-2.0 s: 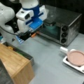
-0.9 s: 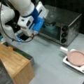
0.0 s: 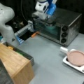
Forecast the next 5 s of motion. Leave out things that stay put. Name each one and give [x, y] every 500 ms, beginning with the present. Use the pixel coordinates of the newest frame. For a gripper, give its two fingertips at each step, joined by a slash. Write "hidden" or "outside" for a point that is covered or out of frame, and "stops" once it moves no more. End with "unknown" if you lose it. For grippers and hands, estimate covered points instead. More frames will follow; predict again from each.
glass oven door: [47, 29] [47, 29] [46, 30] [44, 32] [41, 36] [40, 39] [40, 42] stops
gripper: [48, 17]/[54, 9] [48, 18]/[53, 10] [46, 22]/[51, 14] [43, 28]/[48, 19] [37, 37]/[40, 28] [34, 43]/[38, 34] [32, 42]/[36, 33] [32, 39]/[35, 29] [35, 38]/[37, 28] [38, 37]/[39, 28] [40, 37]/[38, 28]

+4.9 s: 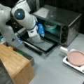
metal oven tray: [51, 29] [51, 29] [51, 29] [51, 29] [51, 29] [51, 29] [51, 29] [51, 29] [50, 29] [49, 30] [48, 31]
mint green bowl with toy food: [50, 25] [50, 25] [50, 25] [50, 25] [50, 25] [50, 25] [50, 25] [50, 25] [50, 26] [49, 26] [48, 27]
gripper: [40, 36]/[38, 28] [41, 37]/[39, 28] [43, 36]/[39, 28] [45, 35]/[41, 28] [46, 34]/[42, 27] [47, 34]/[43, 27] [47, 34]/[44, 28] [47, 31]/[46, 30] [46, 32]/[45, 30] [45, 33]/[44, 31] [43, 34]/[42, 33]

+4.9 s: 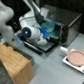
metal oven tray: [49, 31] [48, 32] [47, 32] [47, 33] stops
mint green bowl with toy food: [48, 27] [47, 28] [46, 28] stops
gripper: [43, 34]/[42, 33] [42, 36]/[41, 34] [42, 38]/[41, 34] [43, 41]/[40, 33] [43, 41]/[39, 34] [41, 42]/[37, 34] [41, 38]/[38, 29] [43, 33]/[40, 24] [45, 33]/[44, 23] [44, 35]/[44, 26] [43, 37]/[44, 28]

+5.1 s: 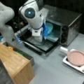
mint green bowl with toy food: [46, 28] [46, 28] [46, 28] [45, 28] [43, 28] [42, 28] [42, 29] [46, 33] [52, 42] [58, 55] [62, 66]
gripper: [43, 37]/[44, 28] [40, 37]/[42, 29] [40, 36]/[42, 29] [41, 34]/[42, 32] [41, 33]/[41, 32] [39, 32]/[40, 32] [38, 32]/[38, 32] [42, 36]/[42, 36] [48, 46]/[48, 45] [50, 60]/[50, 60] [56, 73]/[57, 72]

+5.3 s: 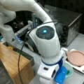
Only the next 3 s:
mint green bowl with toy food: [64, 70] [63, 79] [62, 80] [61, 80] stops
gripper: [57, 78]/[57, 77] outside outside outside outside/[63, 81] [57, 82]/[65, 70] [60, 66]/[68, 56]

